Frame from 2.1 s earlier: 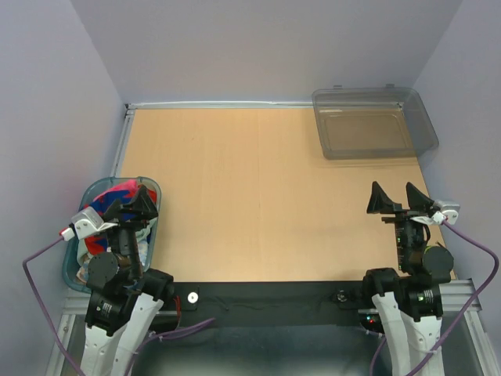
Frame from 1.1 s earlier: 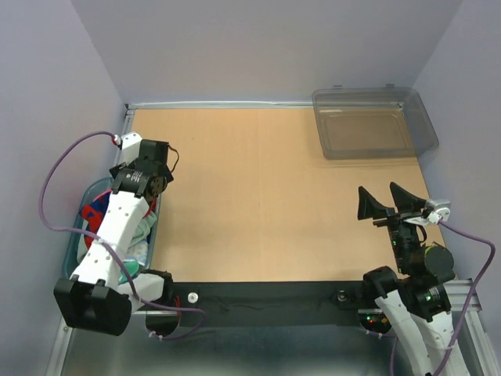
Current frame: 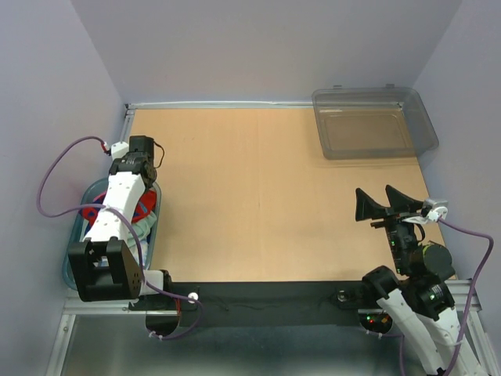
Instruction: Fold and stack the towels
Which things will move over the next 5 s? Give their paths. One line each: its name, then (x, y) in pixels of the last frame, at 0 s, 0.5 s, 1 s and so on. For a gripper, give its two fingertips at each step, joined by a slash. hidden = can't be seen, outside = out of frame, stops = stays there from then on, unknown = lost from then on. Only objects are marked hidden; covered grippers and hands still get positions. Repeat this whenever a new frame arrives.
red and blue tiger towel: (117, 211) (155, 187) (252, 177) (288, 174) (288, 174) (288, 174) (288, 174) (288, 174) (282, 178) (283, 194) (282, 194)
robot's left gripper: (130, 197)/(130, 197) (188, 158)/(188, 158) (288, 172)/(306, 175) (241, 164)/(261, 161) (225, 150)/(240, 146) (227, 152)/(240, 149) (228, 154)/(237, 152) (232, 153)/(233, 153) (219, 146)/(219, 146) (232, 155)/(246, 152) (247, 178)/(259, 176)
robot's right gripper: (357, 186)/(384, 183) (358, 186)/(385, 184) (356, 185)/(383, 180) (311, 170)/(336, 168) (298, 194)/(316, 192) (287, 206)/(303, 202) (292, 212)/(307, 208) (302, 212)/(303, 212) (302, 196)/(302, 196) (303, 236)/(303, 236) (303, 230)/(303, 230)

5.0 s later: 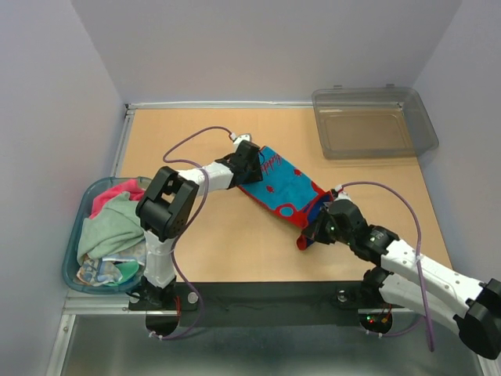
red and blue tiger towel: (283, 195) (266, 188) (261, 195) (261, 195) (261, 195) (252, 184) (249, 181) (249, 180) (249, 180) (249, 177) (252, 158)
robot's left gripper: (247, 178)/(259, 176) (223, 157)/(235, 154) (209, 162)/(225, 159) (237, 175)/(256, 174) (235, 192)/(254, 192) (225, 178)/(243, 178) (216, 171)/(236, 172) (239, 227)/(256, 231) (246, 241)/(259, 246) (251, 243)/(252, 244) (240, 178)/(240, 178)
robot's right gripper: (303, 230)/(303, 230) (302, 242)/(302, 242) (258, 254)/(271, 249) (287, 207)/(305, 201) (288, 215)/(300, 206) (297, 218)/(297, 218) (295, 204)/(295, 204) (293, 200)/(293, 200) (293, 199)/(293, 199) (293, 199)/(293, 199) (298, 159)/(298, 159)

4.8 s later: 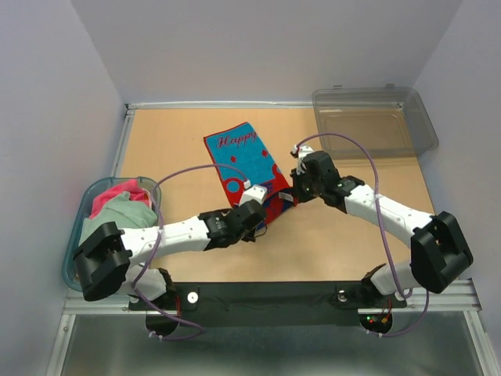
red and blue tiger towel: (248, 175) (256, 145) (255, 158) (253, 172) (247, 171) (247, 179) (247, 188) stops
robot's left gripper: (250, 228)/(250, 228) (213, 111)/(213, 111) (201, 102)/(201, 102) (198, 98)/(198, 98) (211, 113)/(211, 113) (209, 136)/(209, 136) (209, 154)/(209, 154) (211, 179)/(211, 179) (211, 191)/(211, 191) stops
robot's right gripper: (294, 191)/(294, 191) (307, 103)/(307, 103) (321, 101)/(321, 101) (297, 91)/(297, 91) (285, 110)/(285, 110) (281, 137)/(281, 137) (282, 158)/(282, 158) (282, 182)/(282, 182) (281, 197)/(281, 197) stops

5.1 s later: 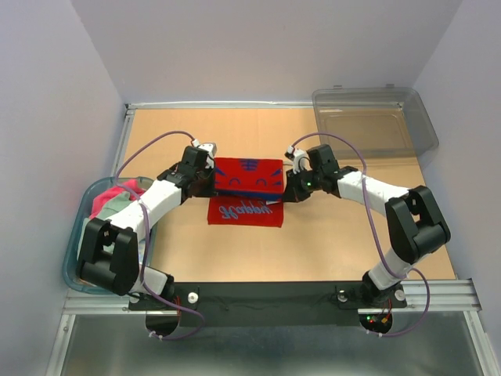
robot's left gripper: (213, 192)/(213, 192) (191, 191)/(212, 190) (204, 184)/(217, 181) (218, 195)/(229, 189) (213, 185)/(226, 178) (205, 216)/(218, 209) (222, 223)/(232, 218) (216, 223)/(227, 217) stops
robot's right gripper: (284, 199)/(284, 199) (288, 210)/(298, 206) (284, 185)/(291, 183) (279, 176)/(284, 175) (289, 173)/(297, 173) (283, 193)/(291, 193) (288, 206)/(296, 206) (288, 207)/(297, 208) (288, 207)/(294, 207) (287, 204)/(292, 204) (290, 208)/(290, 208)

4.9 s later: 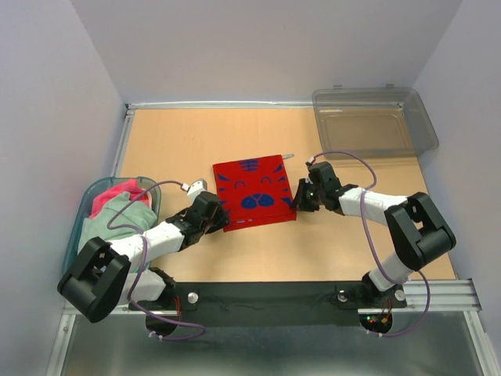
robot's left gripper: (218, 221)/(228, 217) (220, 220)/(229, 216) (223, 216)/(229, 214) (224, 212)/(231, 209) (228, 211)/(228, 211) (225, 201)/(225, 201) (225, 219)/(225, 219) (229, 225)/(229, 225) (219, 228)/(229, 225) (223, 223)/(230, 221) (227, 231)/(232, 230)
robot's right gripper: (289, 207)/(290, 207) (289, 207)/(289, 207) (289, 207)/(289, 207) (289, 207)/(289, 207) (289, 208)/(289, 208) (290, 200)/(290, 200) (291, 200)/(291, 200) (295, 213)/(295, 213) (291, 207)/(300, 208) (285, 203)/(292, 203) (291, 213)/(294, 214)

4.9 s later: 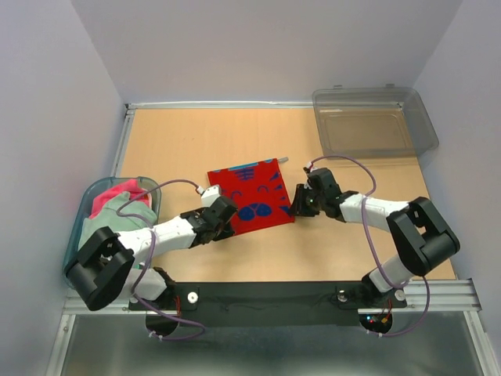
red and blue tiger towel: (251, 197) (262, 204) (262, 204) (264, 204) (265, 204) stops
robot's left gripper: (225, 231)/(230, 230) (233, 237)/(239, 236) (225, 184)/(234, 180) (227, 183)/(231, 181) (224, 182)/(232, 179) (203, 155)/(227, 153) (195, 174)/(219, 176) (203, 170)/(225, 173) (219, 164)/(235, 167) (222, 170)/(233, 173) (229, 172)/(236, 174)
robot's right gripper: (289, 212)/(293, 212) (305, 223)/(308, 224) (269, 168)/(279, 168) (267, 172)/(276, 173) (287, 166)/(297, 166) (284, 159)/(293, 153) (287, 173)/(294, 167) (291, 170)/(292, 169) stops

